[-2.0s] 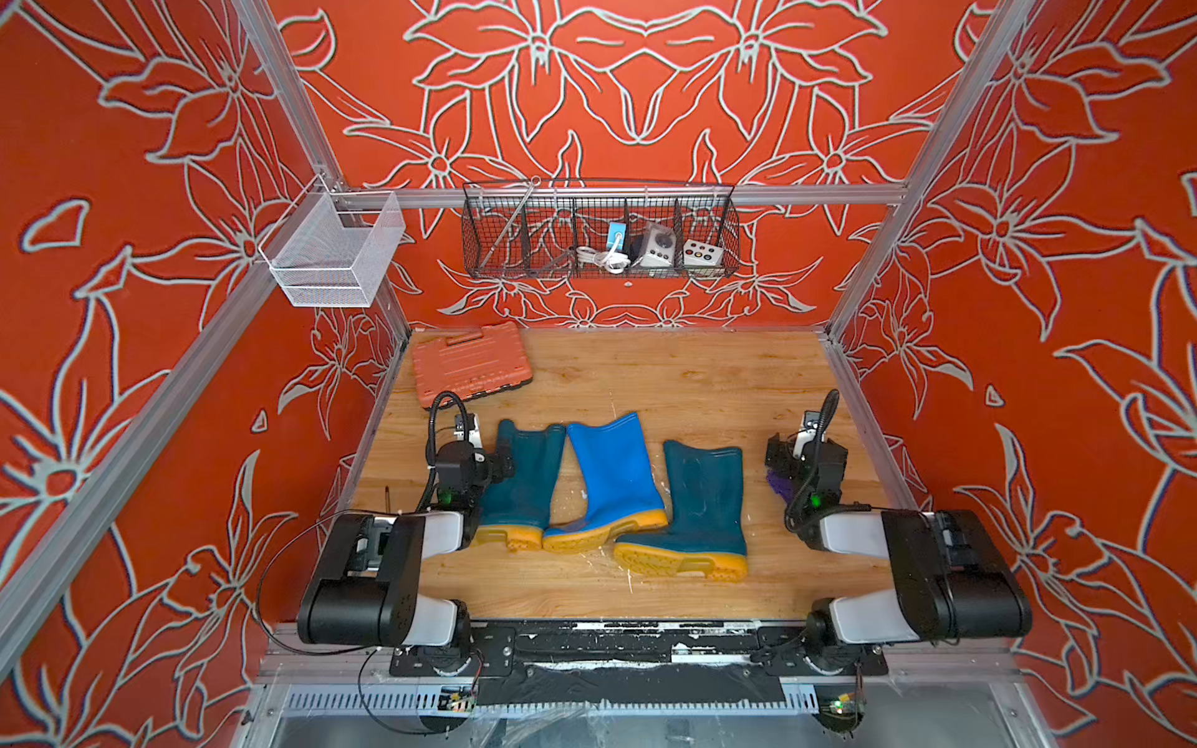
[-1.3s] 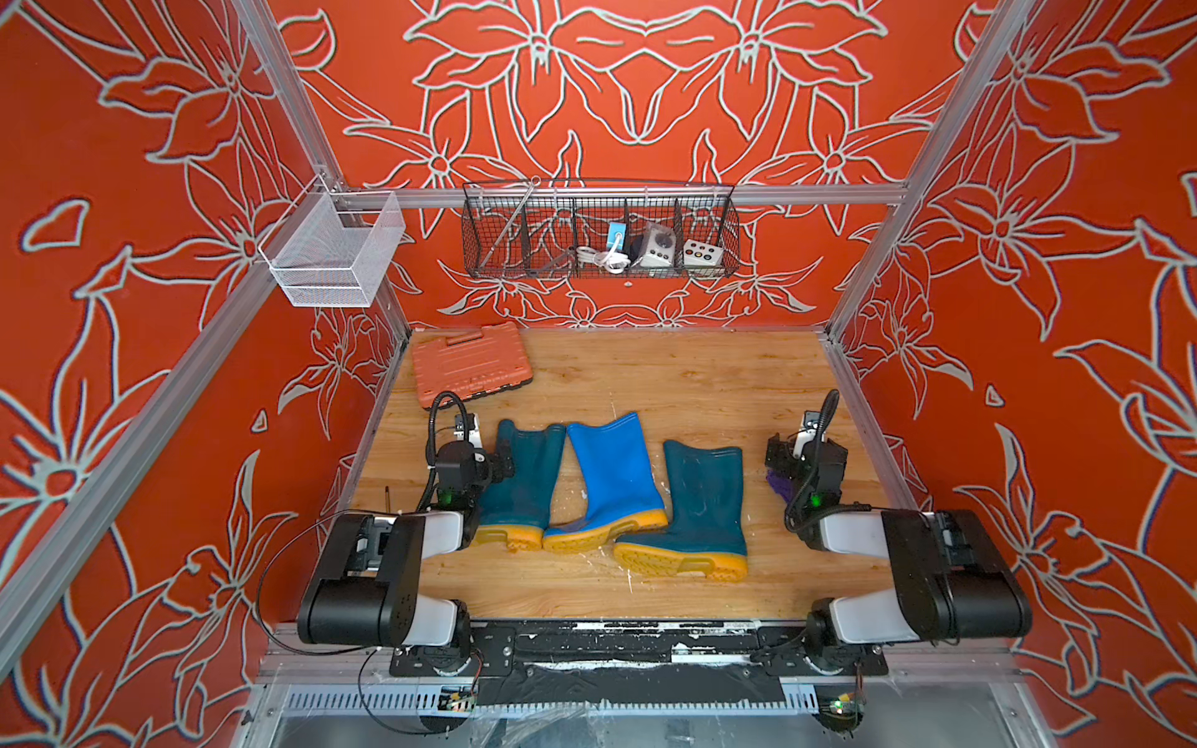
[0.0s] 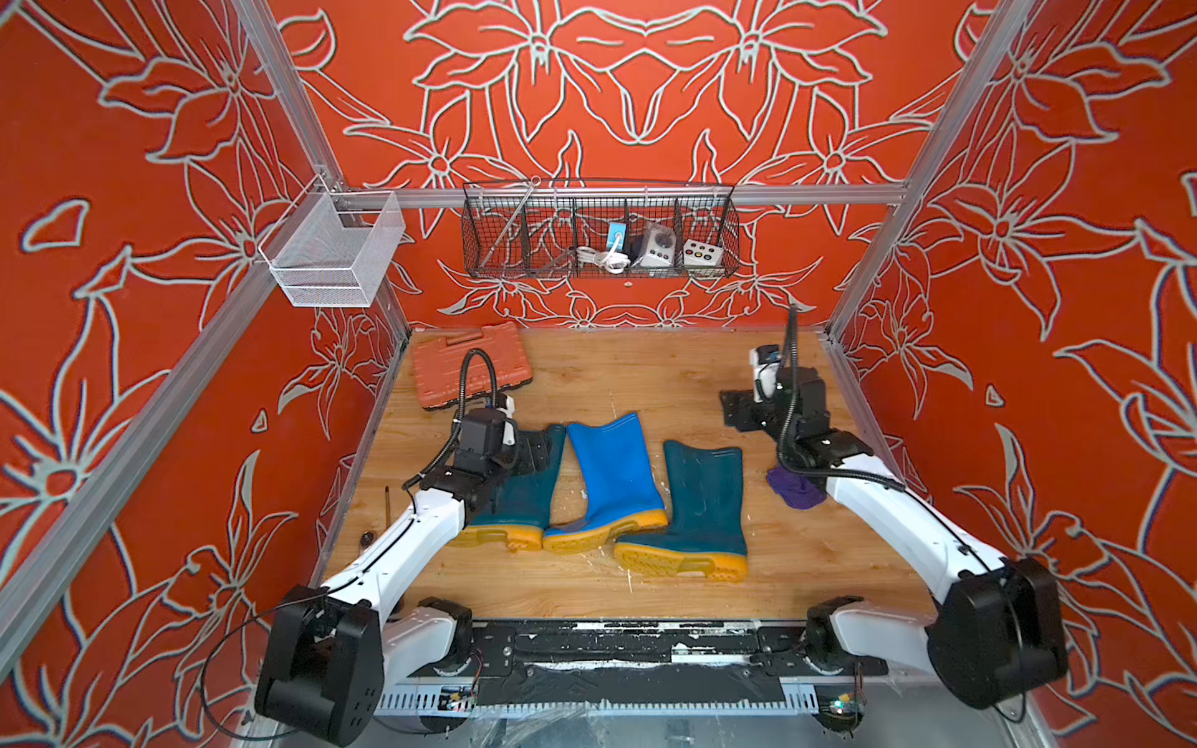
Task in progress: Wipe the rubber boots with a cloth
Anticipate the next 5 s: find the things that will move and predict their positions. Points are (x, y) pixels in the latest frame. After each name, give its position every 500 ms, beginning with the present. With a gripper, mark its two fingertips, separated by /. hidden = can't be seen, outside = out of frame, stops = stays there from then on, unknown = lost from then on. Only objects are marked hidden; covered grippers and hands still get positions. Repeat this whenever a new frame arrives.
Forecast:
teal rubber boot with yellow sole: (694, 518) (694, 518) (694, 518) (694, 518) (698, 517) (718, 500) (744, 473) (743, 475) (740, 477) (725, 489) (719, 511)
blue rubber boot with yellow sole: (612, 486) (612, 486) (612, 486) (612, 486) (607, 485) (607, 479) (603, 467) (560, 455) (552, 451) stops
teal rubber boot with yellow sole: (512, 492) (512, 492) (512, 492) (512, 492) (512, 492) (511, 492) (502, 495) (469, 509) stops
purple cloth: (797, 479) (797, 479) (797, 479) (797, 479) (797, 479) (804, 475) (816, 469) (820, 469) (820, 470) (815, 476) (830, 499)
left gripper: (548, 441)/(548, 462) (589, 477)/(584, 496) (603, 474)/(596, 494) (635, 490)/(621, 512) (662, 509)/(647, 531) (650, 505)/(636, 526) (622, 492)/(609, 513) (601, 482)/(586, 506) (632, 509)/(616, 531) (651, 482)/(639, 503) (638, 465)/(630, 485)
right gripper: (722, 398)/(726, 421) (647, 456)/(656, 479) (643, 450)/(653, 471) (662, 449)/(671, 470) (677, 462)/(689, 480) (705, 444)/(718, 461) (737, 425)/(749, 440) (754, 445)/(765, 463) (752, 472)/(765, 490) (716, 484)/(731, 501) (716, 479)/(731, 494)

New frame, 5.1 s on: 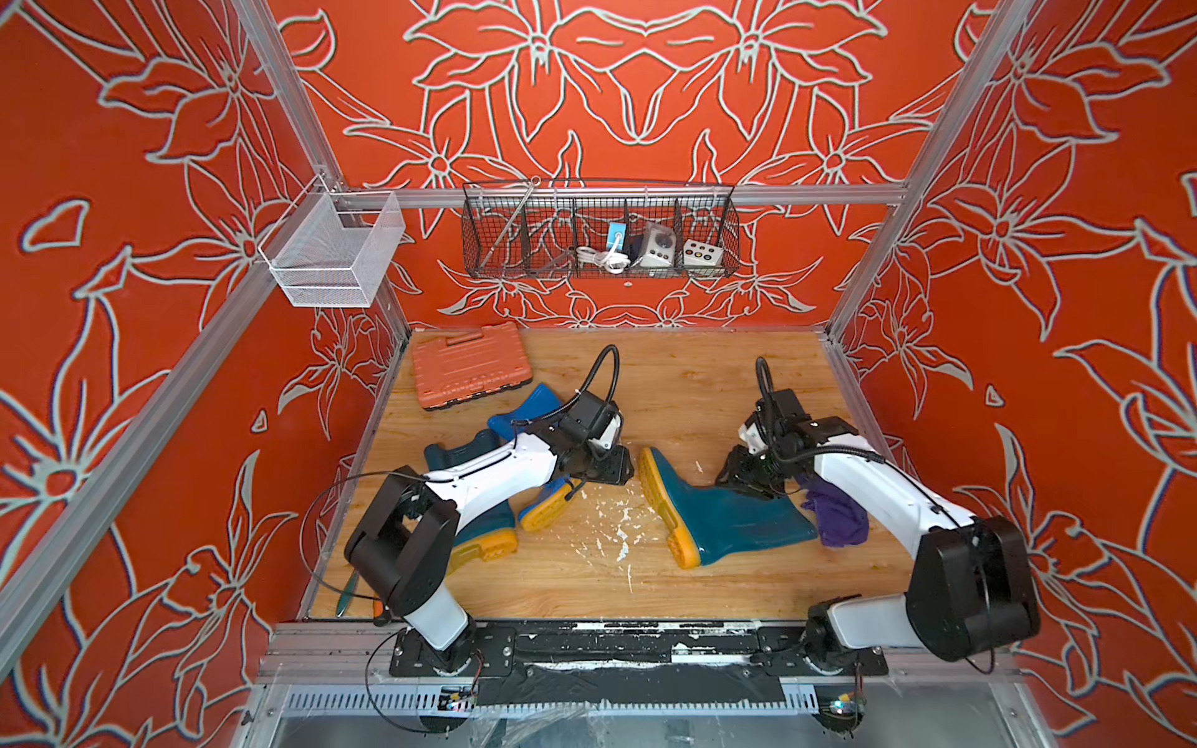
teal rubber boot with yellow sole: (718, 516) (715, 508) (712, 499) (711, 496) (711, 496) (711, 496) (711, 496) (711, 496) (705, 494) (685, 491) (681, 496)
purple cloth: (834, 505) (832, 503) (829, 500) (824, 496) (790, 463) (739, 466) (710, 488) (711, 488) (709, 478) (711, 454) (670, 469)
left gripper: (634, 462)/(627, 482) (638, 460)/(630, 480) (642, 457)/(634, 478) (641, 462)/(634, 482) (636, 466)/(628, 486) (628, 472)/(619, 493) (622, 479)/(613, 500) (638, 482)/(629, 501) (656, 481)/(646, 498) (638, 471)/(630, 491) (634, 471)/(627, 490)
right gripper: (718, 477)/(733, 492) (766, 467)/(781, 485) (813, 458)/(828, 478) (828, 468)/(839, 485) (790, 451)/(797, 463) (732, 454)/(739, 463) (697, 478)/(704, 485) (700, 482)/(707, 489) (707, 471)/(714, 479) (710, 446)/(716, 455) (664, 460)/(670, 469)

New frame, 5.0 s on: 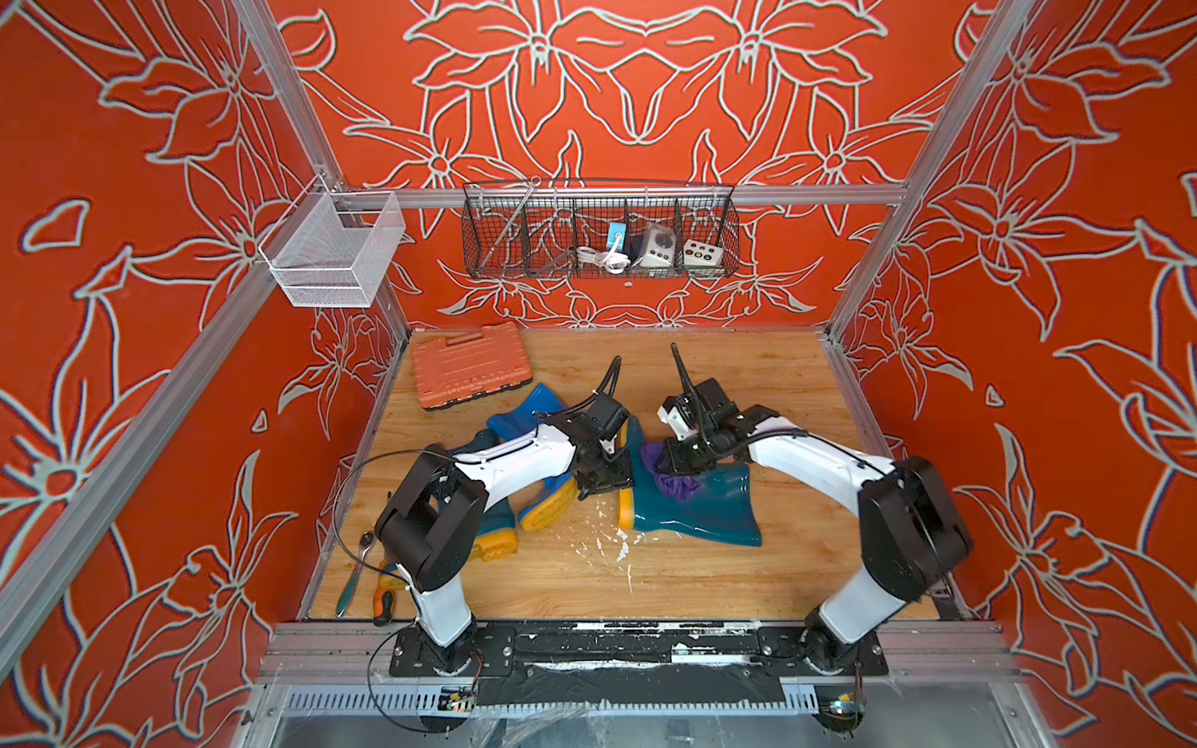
purple cloth: (670, 469) (699, 474) (660, 475) (722, 469) (730, 478) (690, 478) (701, 481) (671, 482) (713, 484) (696, 495) (705, 498)
right gripper: (664, 460)/(670, 469) (692, 463)/(699, 471) (649, 462)/(656, 469) (714, 456)/(722, 464) (724, 463)/(732, 471) (683, 465)/(690, 472) (693, 468)/(700, 475) (663, 467)/(670, 475) (708, 469)/(715, 477) (690, 482)/(698, 489) (699, 485)/(707, 492)

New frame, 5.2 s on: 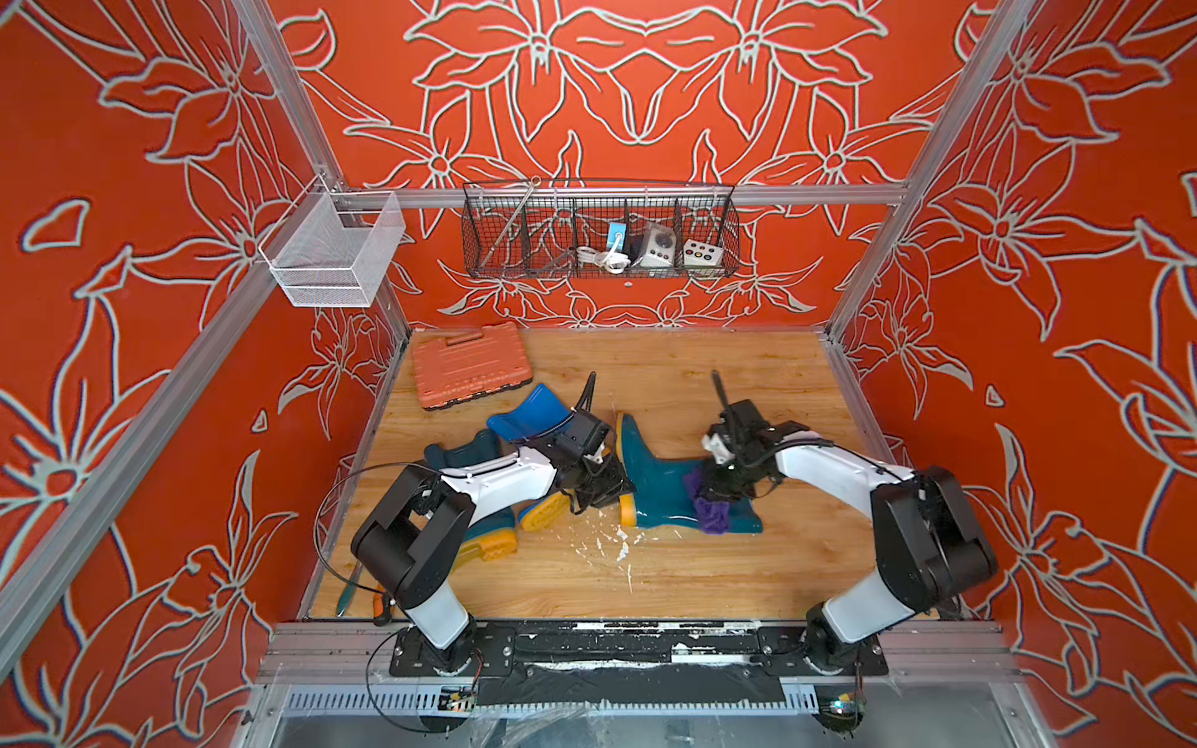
teal rubber boot with yellow sole: (679, 488) (679, 487) (679, 485) (679, 483) (680, 487) (677, 494) (671, 512) (671, 517) (672, 514) stops
purple cloth: (709, 499) (722, 507) (735, 515) (737, 519) (675, 535) (716, 521) (728, 485) (693, 473) (662, 473) (686, 476) (688, 474)
left gripper: (634, 479)/(625, 496) (634, 478)/(625, 494) (634, 477)/(625, 494) (634, 477)/(625, 494) (631, 475)/(623, 494) (632, 478)/(623, 495) (632, 479)/(623, 496) (628, 491)/(619, 508) (625, 504)/(616, 520) stops
right gripper: (703, 486)/(711, 494) (718, 494)/(726, 502) (732, 502)/(739, 510) (733, 506)/(740, 514) (666, 521)/(673, 528) (711, 506)/(717, 514) (724, 470)/(730, 478) (689, 458)/(695, 466) (655, 458)/(663, 466) (680, 462)/(688, 469) (684, 461)/(692, 468)

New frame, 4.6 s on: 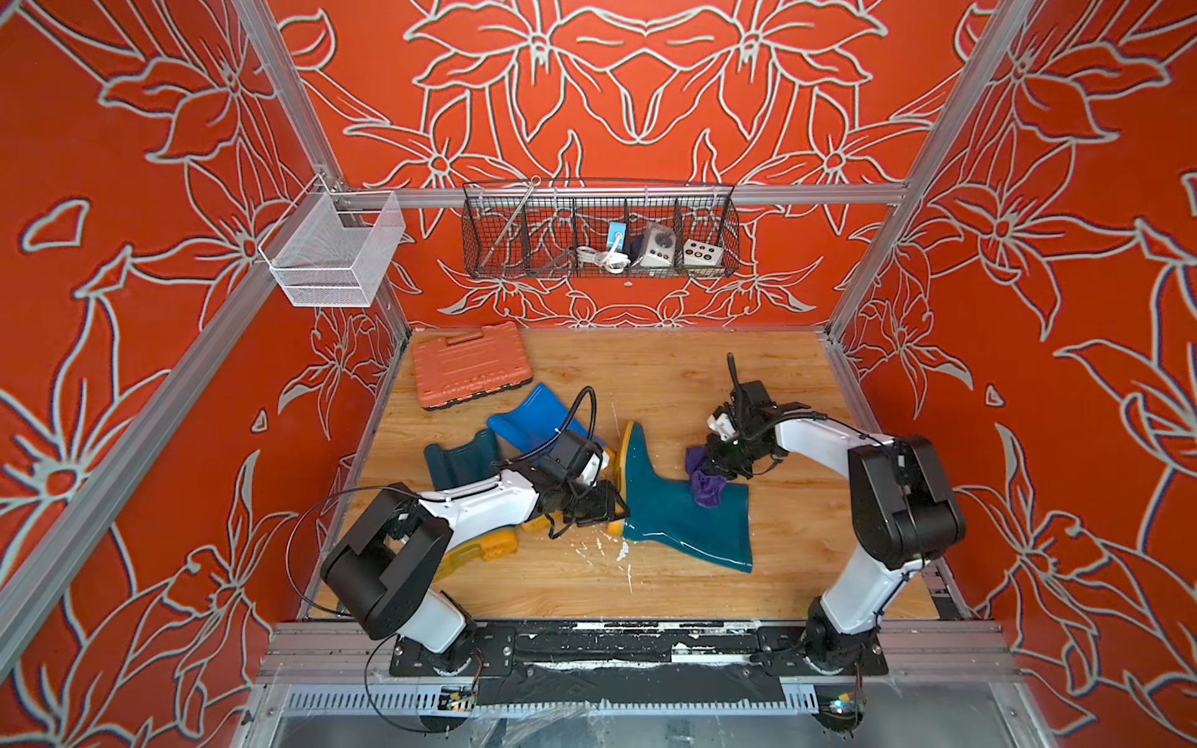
purple cloth: (705, 475) (684, 474) (670, 461) (656, 446) (638, 435) (638, 445) (643, 449) (649, 453) stops
right gripper: (701, 462)/(709, 469) (680, 461)/(687, 468) (664, 448)/(671, 455) (650, 431)/(657, 439) (635, 418)/(643, 425) (637, 429)/(644, 437) (641, 433)/(648, 441) (646, 438)/(653, 446) (657, 444)/(664, 452) (654, 438)/(661, 446) (649, 439)/(656, 446)

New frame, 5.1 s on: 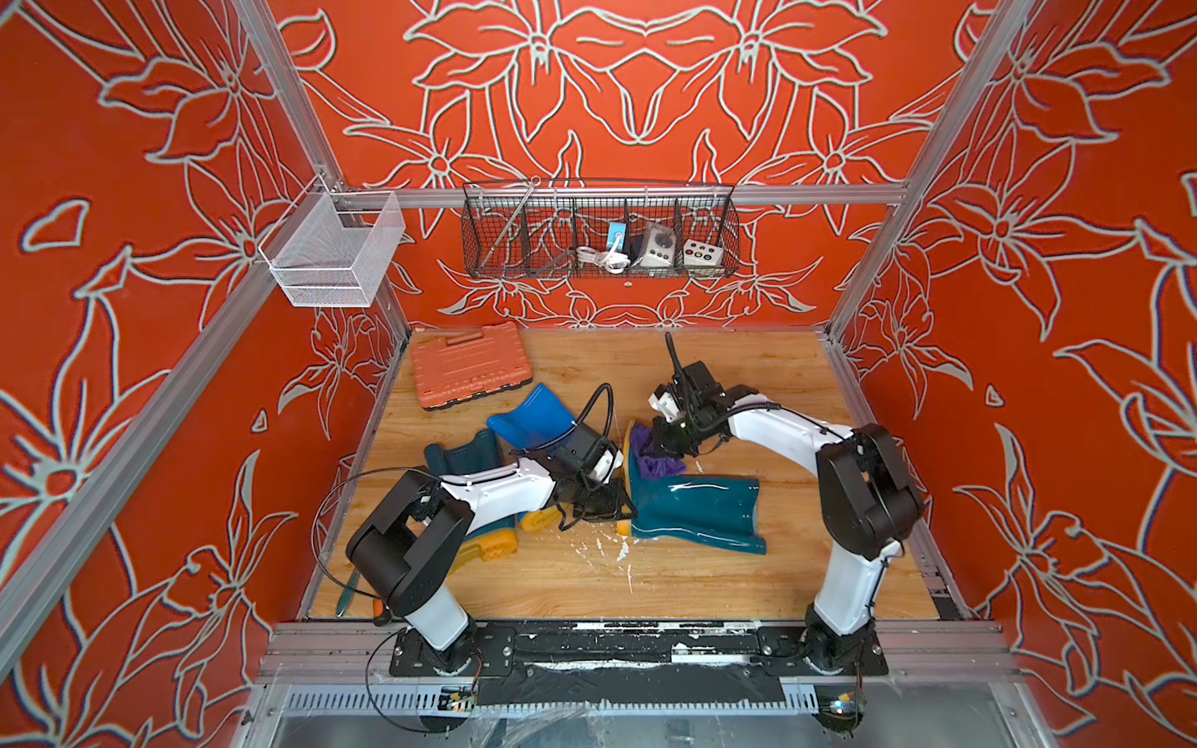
teal rubber boot with yellow sole: (683, 501) (685, 482) (683, 477) (683, 469) (680, 461) (680, 449) (683, 434) (681, 445) (688, 492) stops
purple cloth: (656, 453) (653, 475) (688, 479) (647, 479) (646, 475) (651, 482) (660, 496) (795, 449) (816, 443) (810, 465) (806, 482)
left gripper: (636, 503)/(627, 520) (636, 492)/(627, 509) (636, 488)/(627, 505) (634, 484)/(625, 501) (633, 480)/(625, 497) (633, 471)/(627, 489) (634, 458)/(630, 477) (632, 464)/(628, 482) (638, 467)/(634, 488) (719, 493)/(710, 515) (784, 514)/(771, 537)
right gripper: (649, 441)/(656, 449) (645, 462)/(653, 469) (685, 467)/(692, 475) (647, 466)/(655, 473) (644, 462)/(652, 469) (651, 472)/(659, 480) (664, 492)/(671, 501) (787, 439)/(791, 449) (816, 439)/(819, 451) (816, 454)/(820, 466) (816, 466)/(821, 479)

